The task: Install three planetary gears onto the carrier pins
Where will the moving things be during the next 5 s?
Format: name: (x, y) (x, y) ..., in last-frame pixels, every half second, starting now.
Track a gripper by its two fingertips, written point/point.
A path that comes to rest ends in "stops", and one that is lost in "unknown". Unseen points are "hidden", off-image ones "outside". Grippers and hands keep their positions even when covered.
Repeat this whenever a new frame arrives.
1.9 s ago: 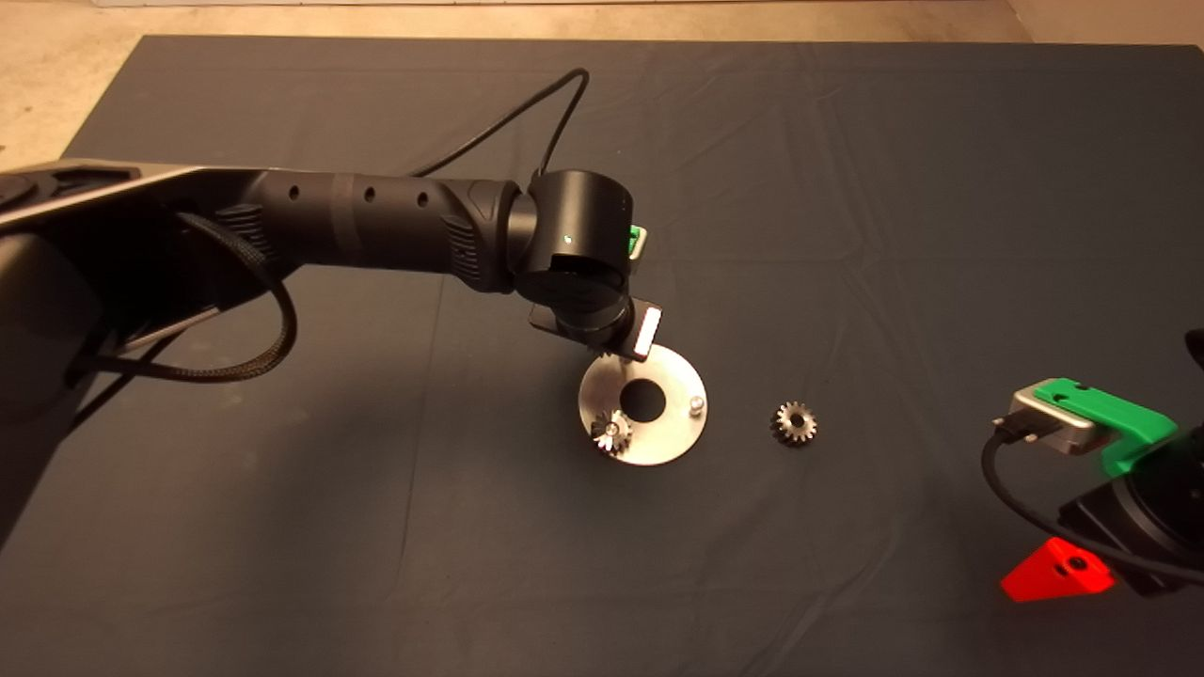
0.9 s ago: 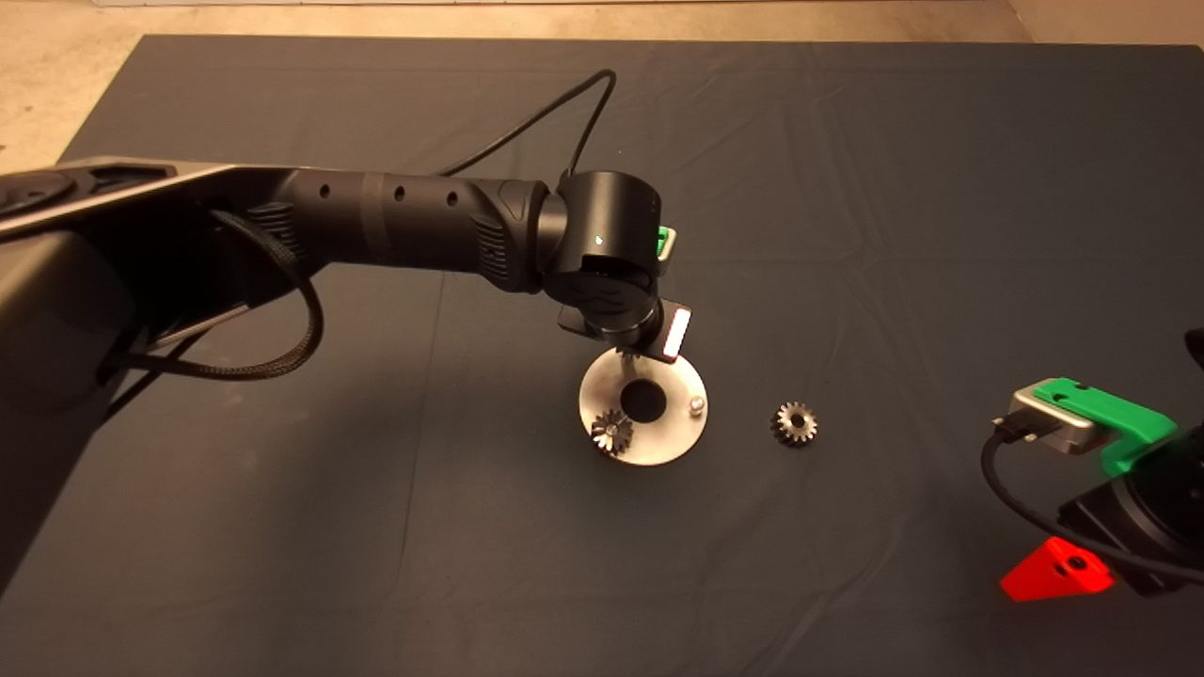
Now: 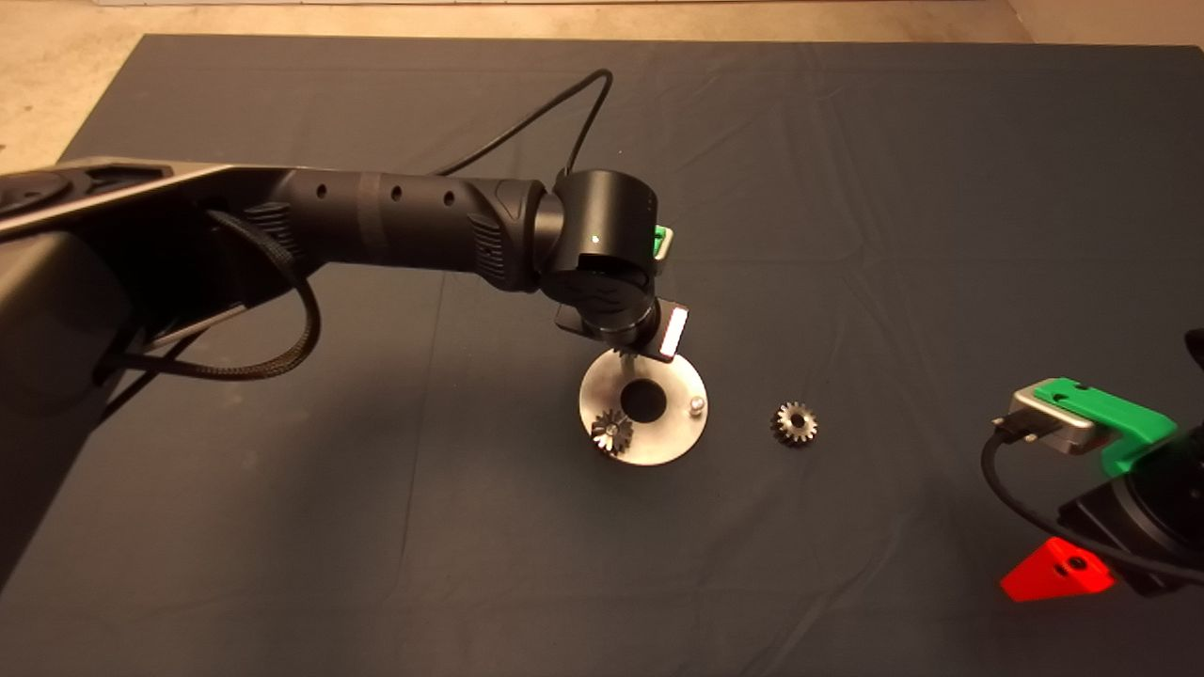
robot's left gripper: (618, 337)/(644, 344) (618, 337)/(644, 344) (616, 338)/(642, 345) (616, 345)/(642, 352) (617, 349)/(643, 357) (616, 347)/(642, 354) (615, 344)/(641, 351) (612, 342)/(638, 350) (610, 341)/(640, 350) (606, 339)/(644, 350) (484, 349)/(539, 358)

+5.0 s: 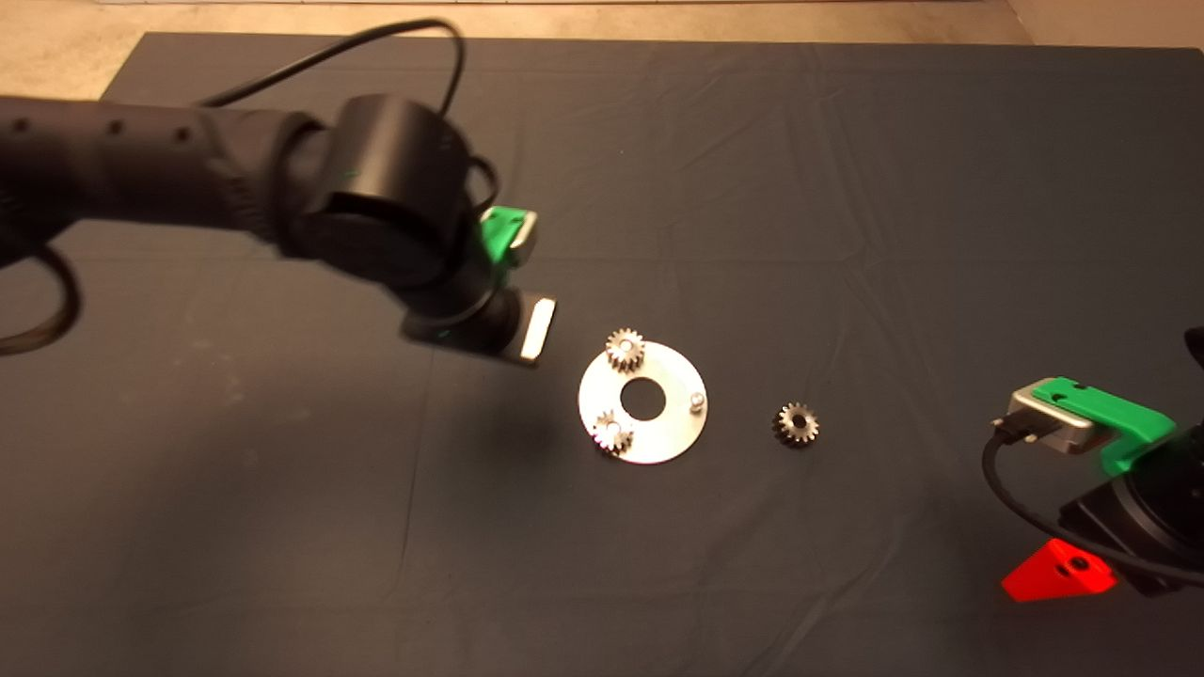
robot's left gripper: (484, 349)/(539, 358) (269, 527)/(359, 523) (211, 573)/(317, 563) (203, 567)/(311, 556) stops
robot's right gripper: (1020, 590)/(1108, 542) (983, 485)/(1042, 430) (877, 413)/(929, 363) (849, 422)/(889, 362) (801, 441)/(835, 377) (784, 439)/(818, 374) (782, 439)/(815, 377) (783, 446)/(811, 392) (785, 449)/(809, 403) stops

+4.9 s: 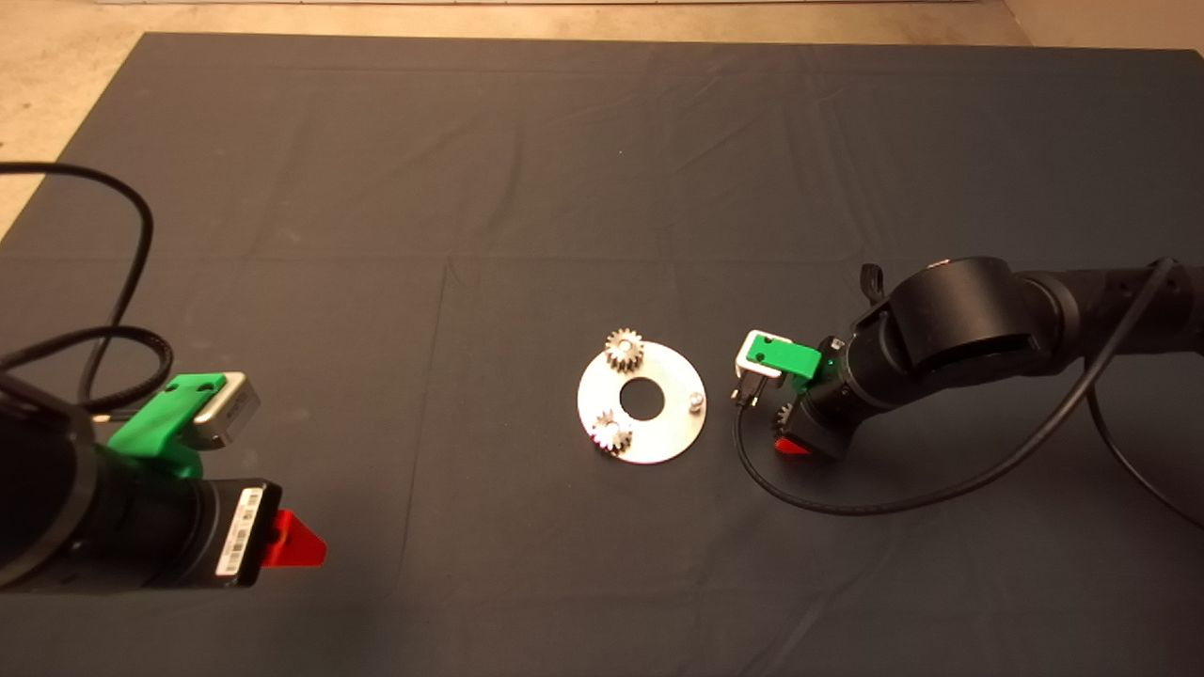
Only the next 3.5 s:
small metal gear: (796, 423) (796, 423) (796, 423) (796, 423) (792, 417) (775, 388) (745, 376) (708, 373)
robot's right gripper: (782, 441)/(801, 399) (783, 448)/(800, 410) (784, 443)/(801, 409) (786, 440)/(799, 411) (786, 437)/(800, 411) (785, 399)/(800, 372) (751, 400)/(765, 372) (703, 387)/(719, 362)

